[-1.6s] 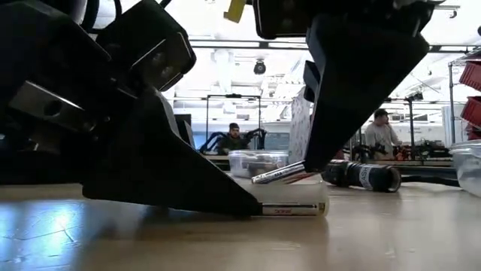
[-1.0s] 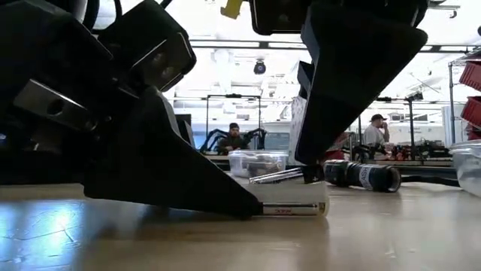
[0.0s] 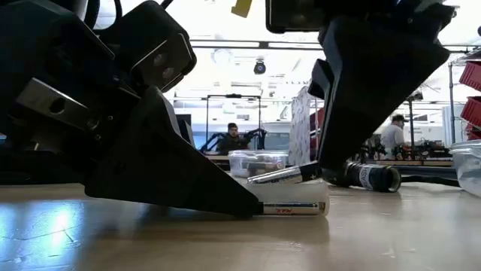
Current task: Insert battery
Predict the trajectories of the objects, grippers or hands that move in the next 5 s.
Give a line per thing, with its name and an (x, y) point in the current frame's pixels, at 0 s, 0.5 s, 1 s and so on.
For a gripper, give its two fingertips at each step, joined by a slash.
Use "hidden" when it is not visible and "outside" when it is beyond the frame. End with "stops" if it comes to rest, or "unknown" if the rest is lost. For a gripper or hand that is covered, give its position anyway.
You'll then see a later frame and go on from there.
silver and black AAA battery: (284, 176) (283, 179) (283, 182) (283, 183) (283, 183) (283, 183) (292, 167) (316, 126) (341, 86) hidden hidden
white cylindrical battery holder: (284, 198) (284, 198) (284, 198) (284, 198) (284, 198) (284, 198) (294, 181) (318, 138) (342, 95) hidden hidden
left gripper: (262, 209)/(254, 197) (262, 209)/(254, 197) (262, 209)/(254, 197) (262, 209)/(254, 197) (262, 209)/(254, 197) (262, 209)/(254, 197) (272, 191)/(263, 182) (298, 146)/(289, 144) (323, 101)/(314, 106) outside outside
right gripper: (329, 169)/(324, 164) (316, 162)/(311, 158) (302, 156)/(299, 151) (266, 160)/(262, 155) (251, 174)/(248, 169) (244, 176)/(241, 171) (256, 168)/(253, 162) (307, 126)/(304, 119) (358, 83)/(355, 75) (364, 45)/(364, 38) (346, 17)/(349, 12)

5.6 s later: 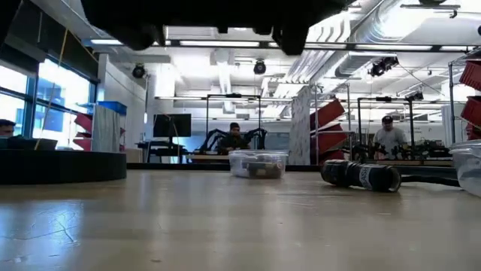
silver and black AAA battery: hidden (329, 20) (331, 11) (339, 25) (350, 30) (353, 21) (352, 14) (351, 7) hidden hidden hidden
white cylindrical battery holder: hidden (329, 23) (331, 14) (339, 28) (350, 34) (353, 25) (351, 18) (350, 10) (350, 17) (350, 21) (349, 24)
left gripper: (347, 5)/(340, 0) (318, 33)/(316, 16) (323, 26)/(316, 9) (335, 37)/(327, 27) (340, 42)/(339, 28) (339, 34)/(344, 16) (340, 24)/(345, 8) (342, 15)/(346, 1) (342, 23)/(346, 6) (340, 28)/(345, 10) (337, 31)/(343, 14)
right gripper: outside (358, 7)/(362, 2) (354, 16)/(356, 10) (358, 30)/(354, 18) (372, 47)/(364, 28) (373, 48)/(372, 28) (366, 38)/(373, 18) (358, 29)/(374, 9) (346, 28)/(353, 7) (341, 31)/(346, 11) (337, 35)/(343, 17)

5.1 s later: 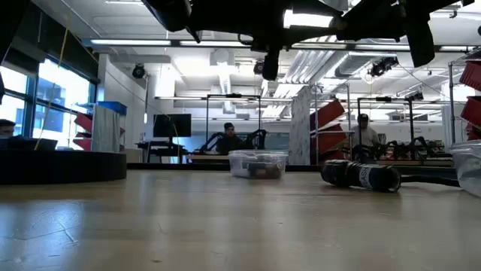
white cylindrical battery holder: (349, 25) hidden hidden hidden (383, 25) (381, 44) (378, 56) hidden hidden hidden hidden
left gripper: (337, 32)/(343, 14) (344, 56)/(351, 42) (352, 80)/(360, 69) (336, 142)/(346, 131) (327, 184)/(339, 172) (337, 185)/(345, 172) (358, 179)/(344, 172) outside outside outside outside
right gripper: (337, 35)/(342, 18) outside outside outside (376, 26)/(372, 19) (373, 46)/(369, 39) (372, 55)/(367, 48) outside outside outside outside

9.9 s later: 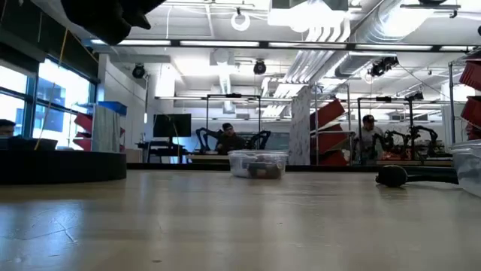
black flashlight body with white label: hidden hidden (275, 3) (274, 5) (272, 9) (272, 34) (275, 89) (275, 122) (274, 134) (275, 137) (277, 141)
black flashlight tail cap with strap: (392, 176) (392, 176) (392, 176) (392, 176) (392, 176) (392, 176) (392, 176) (392, 176) (392, 176) (373, 151) (341, 109)
left gripper: outside outside (290, 4)/(280, 0) (291, 5)/(280, 1) (293, 8)/(283, 3) (296, 36)/(285, 32) (300, 100)/(288, 97) (300, 139)/(288, 136) (297, 151)/(286, 148) (298, 154)/(287, 151) (300, 157)/(289, 154)
right gripper: outside outside (304, 21)/(300, 17) (304, 21)/(300, 17) (306, 24)/(301, 20) (320, 43)/(317, 35) (350, 85)/(354, 69) (394, 143)/(375, 139) (399, 179)/(379, 172) (377, 160)/(362, 153) (343, 118)/(330, 111)

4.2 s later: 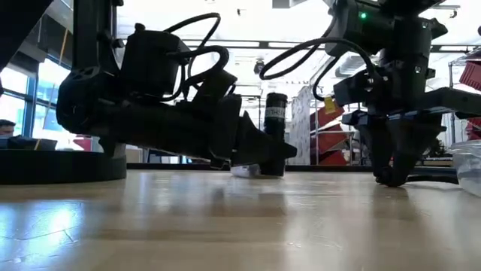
black flashlight body with white label: (274, 135) (276, 139) (278, 142) (280, 145) (287, 144) (310, 143) (331, 140) (337, 129) (337, 133) (337, 137) (332, 144)
black flashlight tail cap with strap: (392, 176) (360, 134) (328, 93) (298, 59) (278, 66) (292, 57) (313, 44) (342, 38) (338, 57) (336, 69) (326, 84)
left gripper: (297, 151)/(286, 148) (299, 155)/(288, 152) (301, 159)/(290, 156) (304, 162)/(293, 159) (312, 162)/(300, 158) (338, 163)/(325, 159) (362, 161)/(348, 158) (373, 153)/(358, 150) (373, 161)/(359, 155) (375, 164)/(359, 159) (371, 166)/(356, 161)
right gripper: (397, 184)/(381, 178) (363, 143)/(349, 136) (329, 102)/(318, 95) (296, 67)/(287, 60) (271, 71)/(266, 60) (285, 60)/(279, 51) (306, 43)/(298, 39) (335, 33)/(323, 39) (331, 49)/(315, 57) (330, 64)/(314, 71) (319, 80)/(303, 85)

